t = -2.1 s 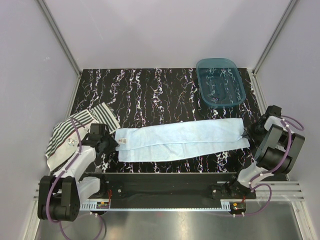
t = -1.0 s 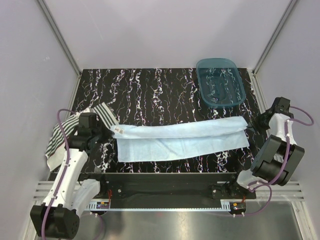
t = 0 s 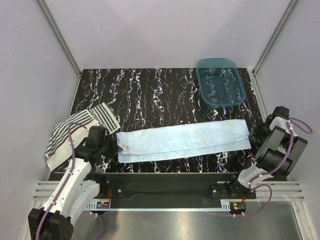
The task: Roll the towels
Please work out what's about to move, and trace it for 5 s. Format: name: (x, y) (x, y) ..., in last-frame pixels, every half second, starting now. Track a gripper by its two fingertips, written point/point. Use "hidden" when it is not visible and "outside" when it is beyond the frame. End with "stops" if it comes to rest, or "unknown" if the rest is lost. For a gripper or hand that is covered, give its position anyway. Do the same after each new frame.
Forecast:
light blue towel: (183, 142) (183, 142) (183, 142) (183, 142) (183, 142) (179, 141) (170, 140) (160, 141) (155, 143) (151, 145) (148, 146)
robot's left gripper: (121, 149)/(122, 149) (115, 147)/(126, 139) (101, 133)/(117, 128) (102, 134)/(118, 129) (102, 134)/(118, 129) (102, 134)/(118, 129) (102, 134)/(118, 128) (101, 133)/(116, 128) stops
robot's right gripper: (250, 137)/(250, 137) (248, 130)/(255, 144) (248, 133)/(255, 148) (248, 138)/(253, 148) (248, 139)/(248, 139) (243, 125)/(243, 125) (210, 112)/(210, 112) (164, 116)/(164, 116) (136, 125)/(136, 125) (123, 142)/(123, 142) (114, 152)/(125, 149)

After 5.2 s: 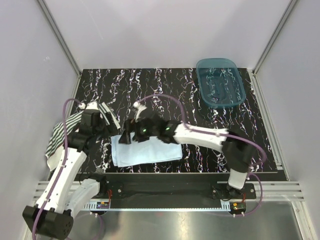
light blue towel: (147, 146) (148, 146) (148, 145) (150, 143) (154, 142) (155, 142) (155, 142) (160, 140) (164, 137) (164, 134) (165, 132)
robot's left gripper: (102, 134)/(117, 129) (126, 139)/(131, 137) (122, 141)/(128, 139) (122, 137)/(128, 135) (133, 126)/(140, 125) (142, 112)/(150, 112) (126, 135)/(138, 134) (127, 143)/(139, 141) (138, 125)/(149, 124) (135, 120)/(148, 122) (167, 148)/(177, 156)
robot's right gripper: (120, 141)/(132, 139) (167, 128)/(167, 128) (175, 132)/(175, 132) (182, 133)/(182, 133) (190, 139)/(194, 141) (192, 135)/(203, 140) (187, 134)/(196, 137) (187, 136)/(188, 136) (191, 145)/(194, 147) (191, 136)/(203, 142) (207, 132)/(219, 138)

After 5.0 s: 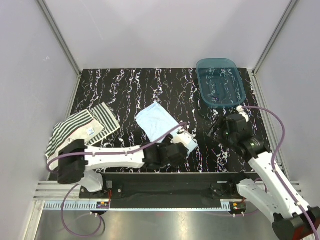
light blue towel: (165, 131) (165, 131) (165, 131) (165, 130) (164, 130) (163, 130) (162, 130) (162, 128) stops
robot's left gripper: (167, 148)/(177, 156) (172, 154)/(180, 162) (177, 159)/(177, 160) (176, 156)/(176, 156) (171, 147)/(171, 147) (164, 150)/(164, 150) (165, 148)/(165, 148) (164, 143)/(164, 143) (162, 143)/(163, 143) (145, 134)/(151, 136) (160, 144)/(168, 150)
robot's right gripper: (207, 132)/(219, 138) (211, 135)/(222, 142) (211, 135)/(222, 142) (209, 134)/(219, 141) (202, 130)/(210, 135) (188, 132)/(188, 132) (174, 135)/(174, 135) (172, 134)/(172, 134) (176, 132)/(176, 132) stops

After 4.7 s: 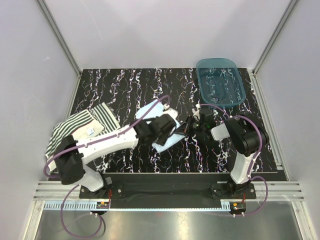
light blue towel: (162, 126) (161, 126) (161, 126) (163, 122) (167, 136) (169, 143) (167, 141) (165, 138) (163, 137) (161, 136) (160, 135)
robot's left gripper: (156, 134)/(163, 138) (160, 145)/(169, 152) (161, 144)/(169, 149) (166, 140)/(166, 140) (167, 160)/(167, 160) (176, 159)/(176, 159) (175, 155)/(175, 155) (173, 153)/(174, 153) (170, 151)/(174, 149) (158, 131)/(167, 133) (172, 139)/(178, 144)
robot's right gripper: (175, 131)/(175, 131) (175, 132)/(175, 132) (175, 132)/(175, 132) (175, 130)/(176, 131) (188, 115)/(198, 119) (194, 134)/(202, 136) (188, 140)/(194, 144) (181, 138)/(184, 140) (177, 136)/(180, 138) (173, 133)/(176, 135) (171, 134)/(174, 135)

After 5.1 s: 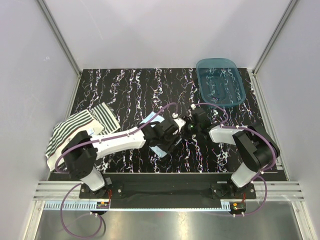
light blue towel: (160, 134) (160, 134) (163, 131) (171, 130) (173, 139) (170, 143) (168, 141) (167, 139) (167, 139) (166, 139) (163, 139)
robot's left gripper: (166, 144)/(172, 149) (162, 146)/(171, 153) (165, 144)/(169, 146) (172, 143)/(174, 144) (170, 154)/(171, 155) (171, 153)/(172, 153) (171, 152)/(172, 151) (170, 149)/(171, 147) (169, 147)/(170, 146) (164, 146)/(169, 142) (161, 128)/(170, 132)
robot's right gripper: (171, 134)/(174, 135) (171, 133)/(175, 135) (171, 132)/(177, 134) (179, 128)/(191, 132) (197, 113)/(213, 118) (191, 126)/(202, 131) (182, 134)/(190, 139) (176, 135)/(179, 137) (172, 134)/(174, 136) (169, 132)/(171, 134) (167, 132)/(169, 134)

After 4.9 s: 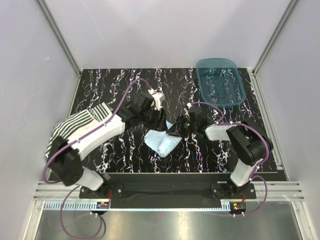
robot's left gripper: (159, 127)/(167, 129) (164, 141)/(172, 148) (165, 144)/(174, 150) (165, 145)/(171, 149) (168, 145)/(171, 147) (168, 145)/(171, 147) (167, 145)/(168, 145) (165, 142)/(166, 141) (164, 140)/(165, 139) (158, 140)/(162, 137) (152, 137)/(161, 138)
robot's right gripper: (167, 132)/(169, 134) (167, 133)/(169, 134) (167, 133)/(169, 134) (167, 133)/(169, 134) (170, 125)/(182, 130) (193, 115)/(208, 121) (185, 127)/(196, 132) (173, 131)/(181, 135) (167, 135)/(174, 138) (165, 134)/(170, 135) (162, 135)/(167, 135)

